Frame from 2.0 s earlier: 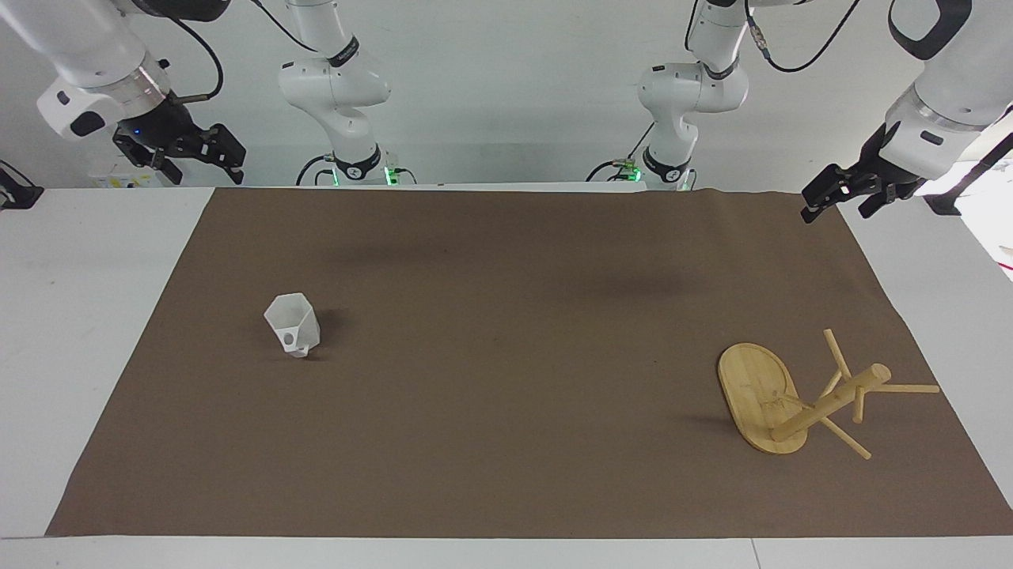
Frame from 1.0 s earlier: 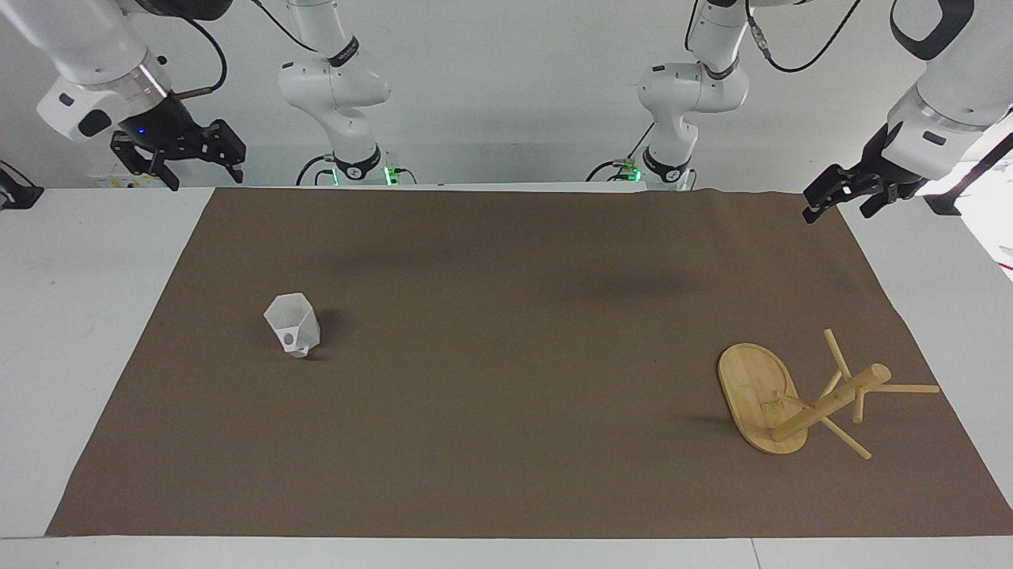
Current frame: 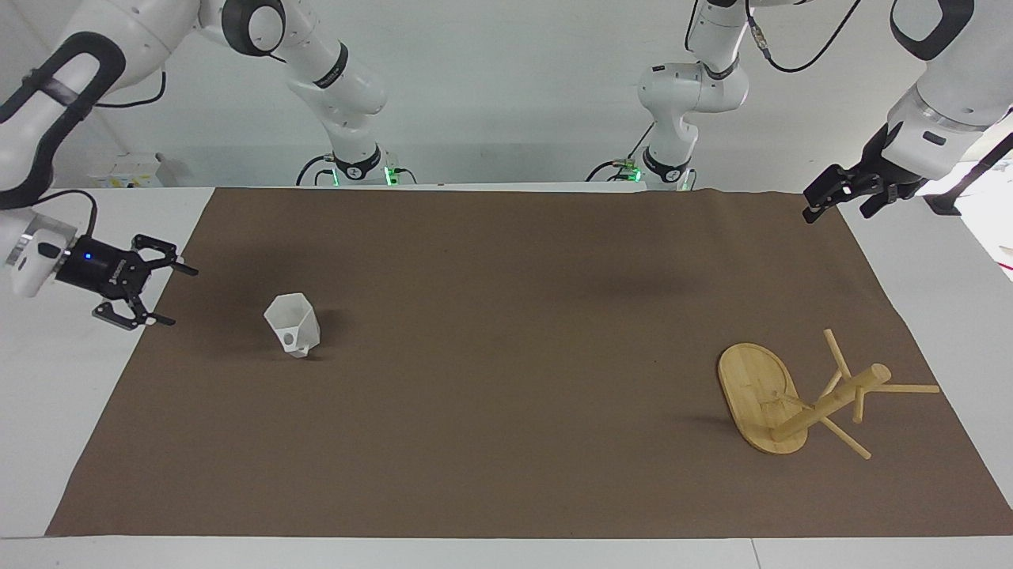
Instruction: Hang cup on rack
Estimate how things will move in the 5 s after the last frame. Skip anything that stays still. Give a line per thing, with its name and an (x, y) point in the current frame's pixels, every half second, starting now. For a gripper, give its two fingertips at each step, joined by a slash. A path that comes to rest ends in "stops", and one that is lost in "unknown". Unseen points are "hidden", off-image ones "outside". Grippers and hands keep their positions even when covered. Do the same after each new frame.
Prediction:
white hexagonal cup: (293, 324) (293, 324) (293, 324) (293, 324) (294, 324) (302, 322) (324, 319) (422, 327) (503, 333) (542, 323) (544, 323)
robot's left gripper: (812, 217)/(866, 211) (812, 217)/(866, 211) (812, 217)/(866, 211) (812, 217)/(866, 211) (812, 217)/(866, 211) (812, 217)/(866, 211) (812, 217)/(866, 211) (812, 217)/(866, 211) (812, 217)/(866, 211) (779, 231)/(829, 219) (693, 238)/(738, 224)
robot's right gripper: (176, 323)/(197, 278) (233, 362)/(241, 322) (274, 356)/(279, 319) (287, 349)/(292, 314) (306, 348)/(310, 313) (323, 345)/(325, 314) (343, 342)/(344, 312) (446, 353)/(446, 320) (516, 363)/(519, 330) (551, 349)/(552, 317) (553, 351)/(555, 319)

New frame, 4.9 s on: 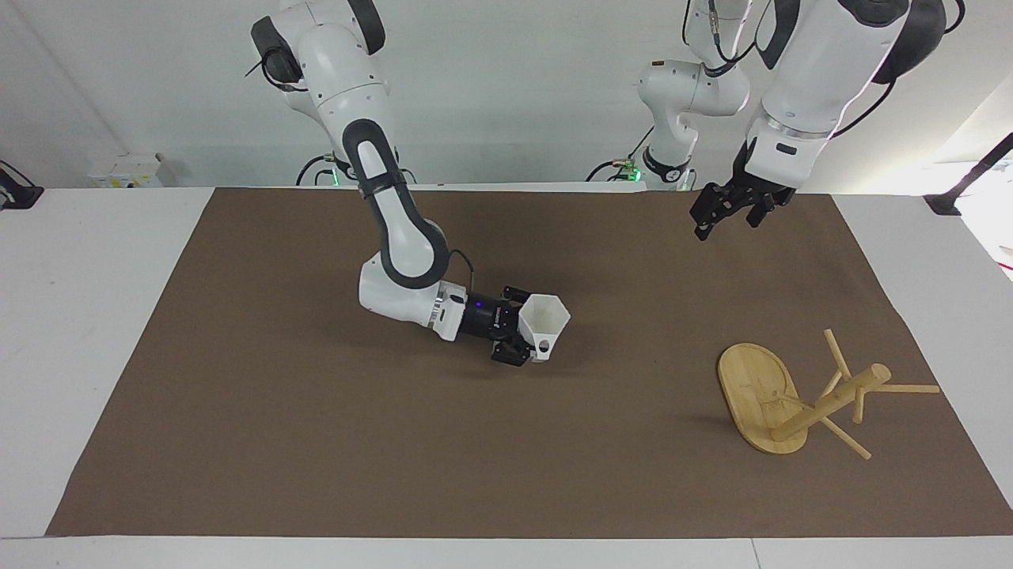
white hexagonal cup: (543, 324) (549, 321) (551, 321) (552, 321) (556, 325) (577, 339) (617, 345) (668, 336) (716, 357) (738, 381) (768, 396)
robot's left gripper: (704, 236)/(752, 223) (613, 266)/(652, 246) (563, 307)/(597, 287) (569, 307)/(571, 306) (569, 308)/(571, 307) (583, 318)/(585, 317) (650, 331)/(651, 330) (667, 313)/(667, 312) (731, 336)/(731, 336) (739, 358)/(740, 358) (771, 367)/(772, 367)
robot's right gripper: (550, 353)/(553, 320) (555, 350)/(557, 318) (559, 348)/(562, 316) (560, 347)/(563, 315) (558, 349)/(562, 315) (533, 342)/(538, 301) (391, 326)/(395, 290) (292, 292)/(295, 248) (238, 249)/(266, 204) (184, 208)/(237, 178) (193, 195)/(252, 186)

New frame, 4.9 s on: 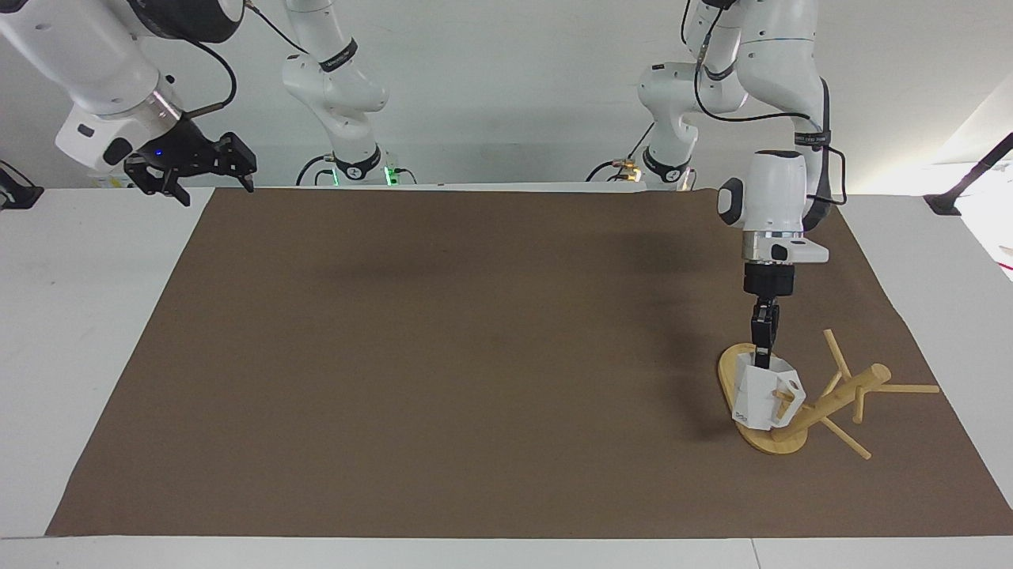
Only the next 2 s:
white hexagonal cup: (766, 394) (773, 404) (779, 411) stops
robot's left gripper: (765, 367)/(765, 366) (777, 377)/(779, 368) (771, 352)/(786, 324) (772, 278)/(811, 259) (796, 228)/(847, 219)
robot's right gripper: (190, 201)/(249, 188) (181, 183)/(239, 179) stops

